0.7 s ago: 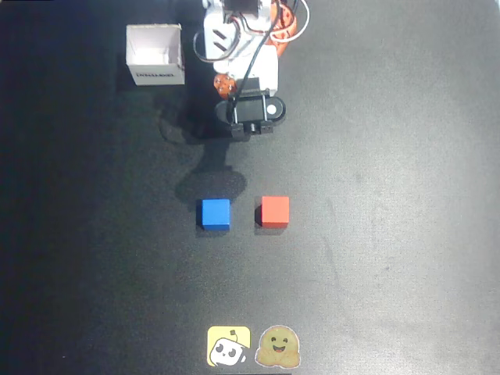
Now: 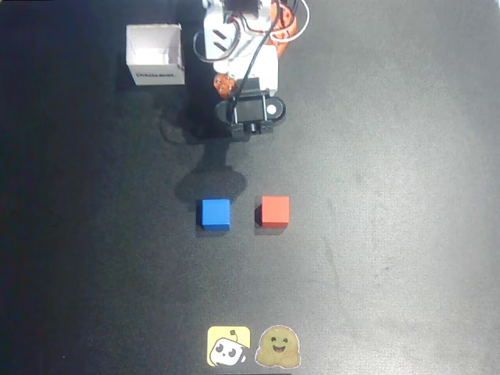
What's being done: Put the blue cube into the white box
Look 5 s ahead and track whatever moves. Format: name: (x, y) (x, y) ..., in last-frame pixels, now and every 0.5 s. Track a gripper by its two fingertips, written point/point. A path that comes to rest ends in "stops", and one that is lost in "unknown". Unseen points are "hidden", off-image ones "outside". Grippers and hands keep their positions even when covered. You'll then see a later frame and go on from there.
blue cube: (216, 214) (216, 214) (216, 214) (216, 214) (216, 214) (216, 214) (216, 214) (216, 214) (216, 214) (210, 208) (179, 158)
gripper: (242, 132)/(242, 132) (241, 132)/(241, 132) (241, 132)/(241, 132) (241, 132)/(241, 132) (241, 132)/(241, 132) (225, 163)/(225, 163) (213, 211)/(213, 210) (220, 218)/(222, 192) (228, 233)/(229, 208) (221, 236)/(223, 221) (158, 177)/(172, 166)

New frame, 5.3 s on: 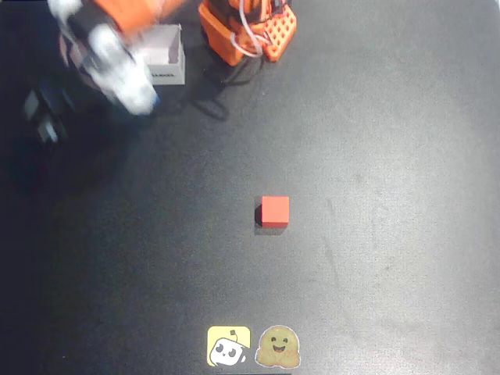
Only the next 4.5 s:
blue cube: (145, 95) (141, 46) (148, 45) (156, 55) stops
gripper: (123, 100)/(138, 92) (122, 52)/(138, 45) (131, 50)/(146, 43) (127, 39)/(147, 29) (116, 99)/(116, 99) (207, 176)/(207, 176) (243, 143)/(243, 143) (246, 151)/(246, 151) (247, 132)/(247, 132) (247, 131)/(247, 131)

